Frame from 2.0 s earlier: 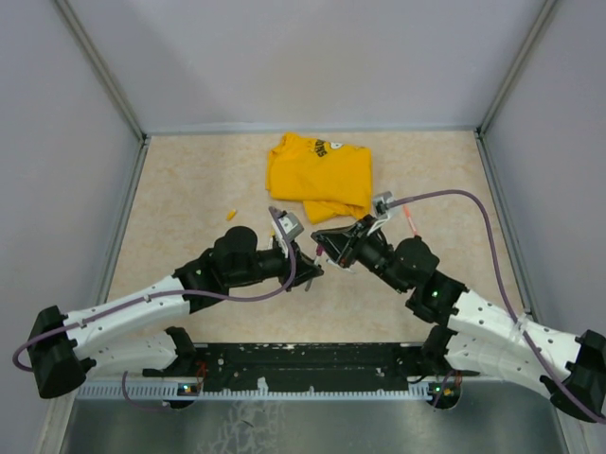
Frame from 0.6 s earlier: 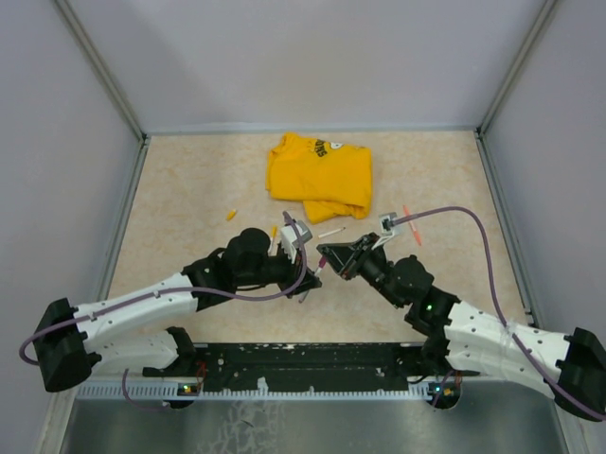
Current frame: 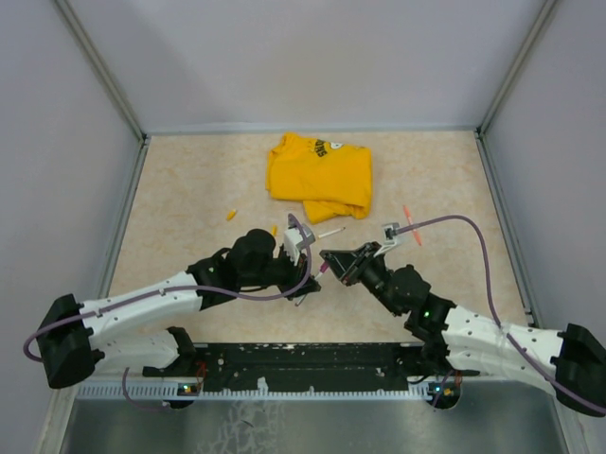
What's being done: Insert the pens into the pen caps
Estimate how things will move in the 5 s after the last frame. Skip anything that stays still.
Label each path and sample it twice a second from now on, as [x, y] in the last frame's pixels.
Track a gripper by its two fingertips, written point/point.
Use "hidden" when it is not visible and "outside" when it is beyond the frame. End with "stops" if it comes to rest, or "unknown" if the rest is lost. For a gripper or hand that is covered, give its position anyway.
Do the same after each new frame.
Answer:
white pen with magenta end: [310, 288] [304, 295] [310, 290] [324, 269] [326, 248] [318, 243] [298, 247] [279, 243] [281, 246] [282, 249] [283, 251]
magenta pen cap: [324, 267] [317, 274] [320, 269] [330, 247] [330, 222] [322, 218] [310, 221] hidden hidden hidden hidden
robot's left gripper: [319, 280]/[320, 281] [315, 286]/[316, 287] [319, 283]/[320, 284] [334, 259]/[335, 260] [336, 242]/[337, 244] [327, 238]/[328, 239] [300, 247]/[301, 248] [281, 238]/[282, 238] [281, 247]/[283, 247] stops
robot's right gripper: [321, 255]/[323, 255] [314, 261]/[316, 261] [316, 257]/[317, 257] [325, 231]/[328, 230] [323, 226]/[329, 225] [332, 238]/[343, 233] [331, 257]/[342, 252] [328, 261]/[340, 256] [332, 262]/[344, 258] stops

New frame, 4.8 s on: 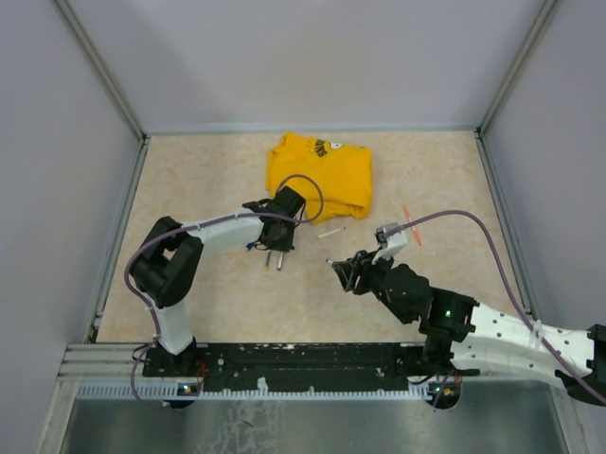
robot's left gripper: [284, 250]/[285, 250] [283, 249]/[287, 250] [282, 248]/[287, 249] [281, 228]/[289, 229] [267, 235]/[278, 237] [254, 235]/[271, 236] [235, 229]/[261, 228] [213, 222]/[242, 218] [204, 225]/[232, 218] [203, 231]/[231, 226] [203, 237]/[231, 233]
robot's right gripper: [334, 262]/[346, 259] [334, 262]/[346, 259] [334, 262]/[346, 259] [338, 263]/[350, 261] [358, 257]/[373, 257] [382, 235]/[400, 237] [383, 237]/[401, 242] [383, 237]/[402, 242] [383, 239]/[401, 243] [371, 255]/[389, 255] [344, 268]/[360, 262]

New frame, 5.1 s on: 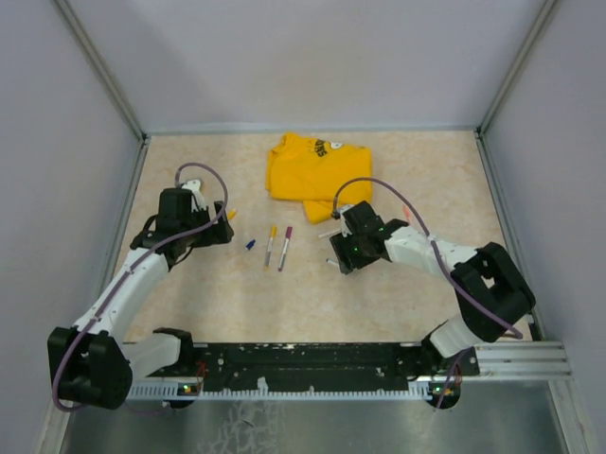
white pen with blue end: [340, 266] [340, 266] [339, 267] [339, 268] [330, 261] hidden hidden [316, 296] stops
robot's left gripper: [203, 236]/[231, 232] [203, 236]/[231, 232] [203, 236]/[231, 232] [203, 236]/[231, 232] [207, 230]/[234, 228] [208, 229]/[235, 228] [207, 230]/[235, 228] [219, 227]/[245, 230] [267, 241]/[288, 256] [305, 278]/[318, 300] [302, 289]/[312, 310]
robot's right gripper: [342, 270]/[357, 262] [336, 271]/[344, 264] [340, 273]/[346, 268] [343, 272]/[344, 271] [336, 261]/[337, 260] [322, 291]/[322, 289] [319, 302]/[318, 293] [311, 282]/[317, 269] [362, 238]/[375, 240] [368, 244]/[379, 248] [367, 245]/[378, 249]

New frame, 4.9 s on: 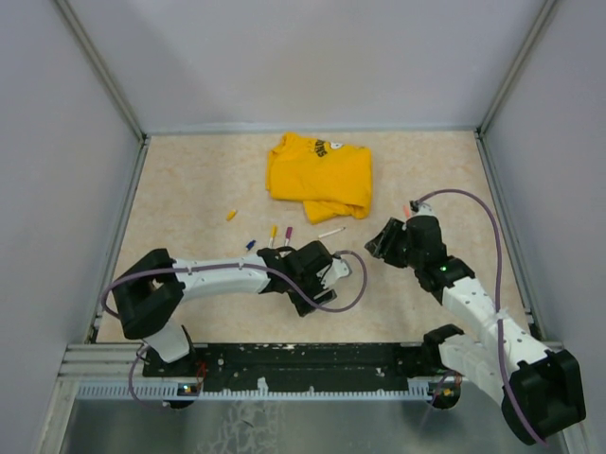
robot's left gripper: [303, 289]/[313, 311] [303, 291]/[309, 306] [304, 296]/[307, 303] [305, 298]/[306, 299] [313, 292]/[313, 293] [322, 282]/[323, 283] [326, 275]/[327, 276] [328, 275]/[328, 275] [327, 272]/[332, 276] [329, 273]/[329, 274] [324, 266]/[325, 266]
robot's right gripper: [367, 245]/[379, 249] [367, 245]/[378, 250] [366, 246]/[377, 250] [367, 244]/[378, 248] [369, 242]/[379, 248] [343, 252]/[352, 258] [338, 252]/[342, 255] [334, 254]/[336, 256] [330, 256]/[331, 257] [327, 256]/[328, 257] [332, 250]/[339, 253]

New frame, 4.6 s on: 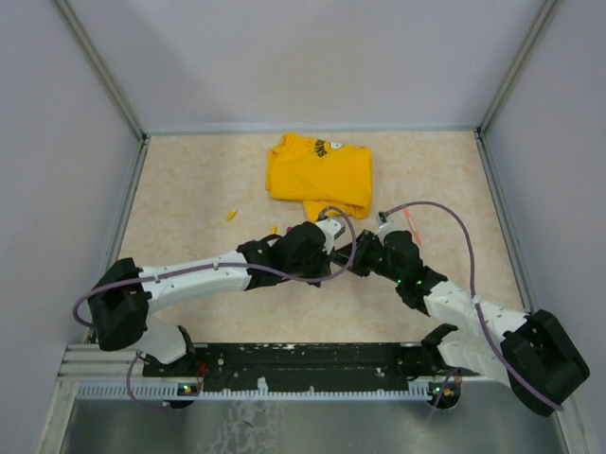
robot's left gripper: [329, 273]/[329, 274] [323, 264]/[323, 264] [277, 226]/[277, 226] [229, 217]/[230, 216] [208, 222]/[209, 222] stops
robot's right gripper: [327, 256]/[328, 256] [334, 249]/[340, 252] [338, 247]/[347, 249] [309, 241]/[319, 241] [259, 241]/[273, 238] [239, 239]/[254, 237] [244, 241]/[259, 239] [243, 243]/[256, 240] [246, 248]/[253, 246] [248, 248]/[251, 247] [251, 251]/[254, 250]

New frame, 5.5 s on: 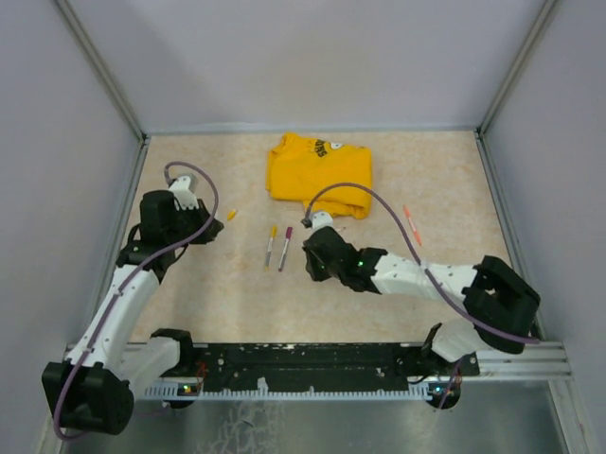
robot's left gripper: [221, 225]/[222, 225] [263, 243]/[264, 243] [264, 244]/[265, 244] [261, 241]/[262, 241] stops
robot's right gripper: [307, 267]/[310, 265] [331, 281]/[334, 279] [330, 288]/[337, 284] [323, 285]/[332, 280] [318, 293]/[328, 289] [322, 297]/[333, 294] [331, 299]/[342, 296] [330, 297]/[343, 293] [325, 290]/[338, 287] [332, 287]/[340, 284] [334, 285]/[338, 284]

